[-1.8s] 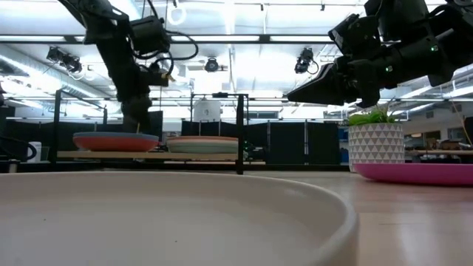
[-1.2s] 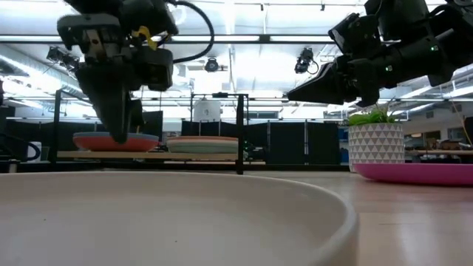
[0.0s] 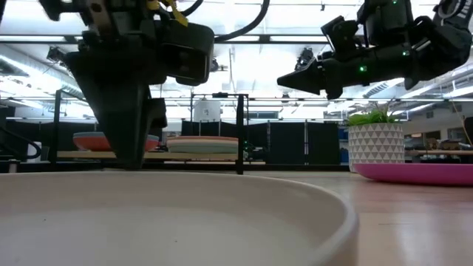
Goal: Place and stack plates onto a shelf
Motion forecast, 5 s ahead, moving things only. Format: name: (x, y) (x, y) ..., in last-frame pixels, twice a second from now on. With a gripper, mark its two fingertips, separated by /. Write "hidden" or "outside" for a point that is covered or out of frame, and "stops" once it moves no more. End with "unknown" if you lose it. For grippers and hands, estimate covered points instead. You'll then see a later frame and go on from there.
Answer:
beige plate: (144, 222) (110, 205) (76, 188) (93, 140) (143, 120) (178, 123) (198, 132) (202, 135) (203, 135) stops
robot's left gripper: (131, 168)/(126, 160) (122, 194)/(117, 188) (99, 194)/(99, 194) (130, 128)/(130, 128) (140, 113)/(140, 113) (158, 114)/(158, 114) (176, 127)/(179, 125) (174, 120)/(178, 120) (189, 126)/(191, 125) (189, 138)/(191, 138) (198, 101)/(199, 101)
robot's right gripper: (277, 82)/(278, 81) (275, 83)/(276, 83) (275, 86)/(276, 85) (277, 95)/(277, 94) (278, 100)/(278, 100) (278, 99)/(278, 99) (278, 100)/(278, 99) (279, 102)/(279, 102) (283, 127)/(284, 127) (294, 114)/(294, 114) (349, 142)/(349, 143)

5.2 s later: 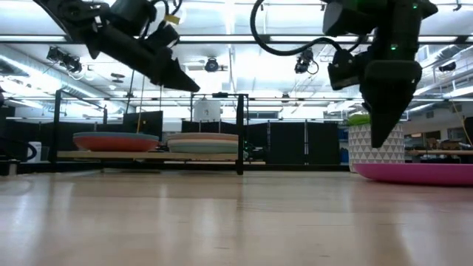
pink plate: (427, 174) (425, 174) (423, 174) (421, 174) (368, 157) (330, 143) (314, 134) (294, 125) (273, 116) (205, 69) (177, 74)
robot's left gripper: (198, 90)/(199, 89) (199, 87)/(200, 86) (196, 92)/(197, 91) (200, 85)/(198, 84) (201, 77)/(194, 78) (226, 107)/(217, 117) (259, 103)/(250, 125) (260, 128)/(255, 139) (237, 126)/(234, 130) (175, 75)/(172, 78) (158, 65)/(158, 68)
robot's right gripper: (375, 147)/(375, 147) (399, 164)/(398, 164) (397, 156)/(393, 157) (410, 170)/(408, 170) (395, 153)/(395, 153) (357, 120)/(357, 120) (343, 102)/(343, 102) (337, 90)/(336, 91) (325, 57)/(320, 65) (316, 52)/(315, 57) (314, 80)/(313, 82)

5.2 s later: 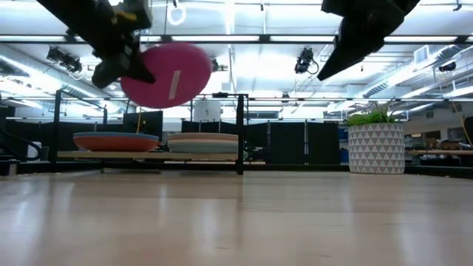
pink plate: (166, 75) (139, 98) (137, 100) (116, 114) (115, 126) (116, 135) stops
robot's left gripper: (155, 77)/(155, 80) (132, 98)/(132, 100) (130, 99)/(129, 102) (111, 112)/(111, 114) (119, 109)/(118, 117) (114, 114)/(115, 121) (121, 119)/(123, 125) (120, 120)/(122, 128) (142, 104)/(145, 110) (177, 91)/(176, 92) (176, 92)/(176, 93)
robot's right gripper: (320, 78)/(319, 80) (343, 63)/(342, 65) (348, 59)/(348, 61) (348, 59)/(348, 61) (348, 59)/(348, 61) (349, 69)/(348, 70) (348, 70)/(348, 72) (347, 68)/(346, 71) (349, 69)/(348, 72) (429, 122)/(414, 129) outside

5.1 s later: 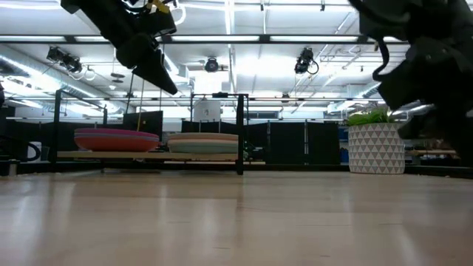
dark green plate: hidden hidden (451, 132) (410, 53) (395, 43) (389, 38) (366, 36) (340, 35) (325, 38) (274, 49) (196, 75)
robot's left gripper: (176, 92)/(176, 93) (167, 87)/(156, 80) (174, 98)/(154, 100) (239, 88)/(227, 105) (279, 50)/(273, 74) (298, 26)/(289, 50) (294, 24)/(283, 47) (289, 55)/(284, 65) (289, 57)/(286, 63) (252, 58)/(248, 63) (168, 87)/(166, 91)
robot's right gripper: outside outside (437, 160)/(436, 161) (379, 123)/(379, 124) (365, 108)/(364, 109) (362, 108)/(361, 109) (343, 106)/(343, 107) (325, 105)/(325, 109) (312, 94)/(312, 108) (305, 67)/(307, 77) (319, 48)/(321, 58)

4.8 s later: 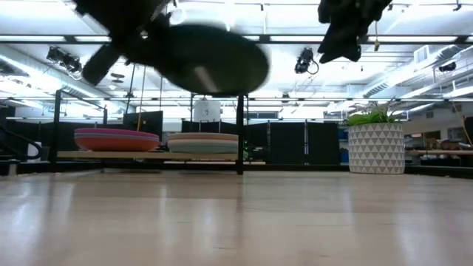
dark green plate: (208, 61) (180, 96) (194, 115) (192, 108) (120, 112) (115, 114) (116, 129) stops
robot's left gripper: (193, 68)/(190, 72) (167, 99)/(166, 102) (197, 124)/(196, 126) (188, 111)/(187, 114) (122, 116)/(121, 118) (116, 119)/(116, 122) (121, 116)/(119, 124) (122, 112)/(123, 119) (154, 87)/(154, 89) (147, 62)/(143, 58) (133, 57)/(130, 53)
robot's right gripper: (318, 53)/(320, 62) (316, 48)/(317, 57) (316, 46)/(316, 56) (318, 47)/(318, 57) (317, 47)/(318, 56) (316, 46)/(316, 55) (316, 46)/(316, 55) (316, 45)/(316, 54) (309, 53)/(308, 61) (323, 56)/(320, 64) (344, 78)/(342, 82)

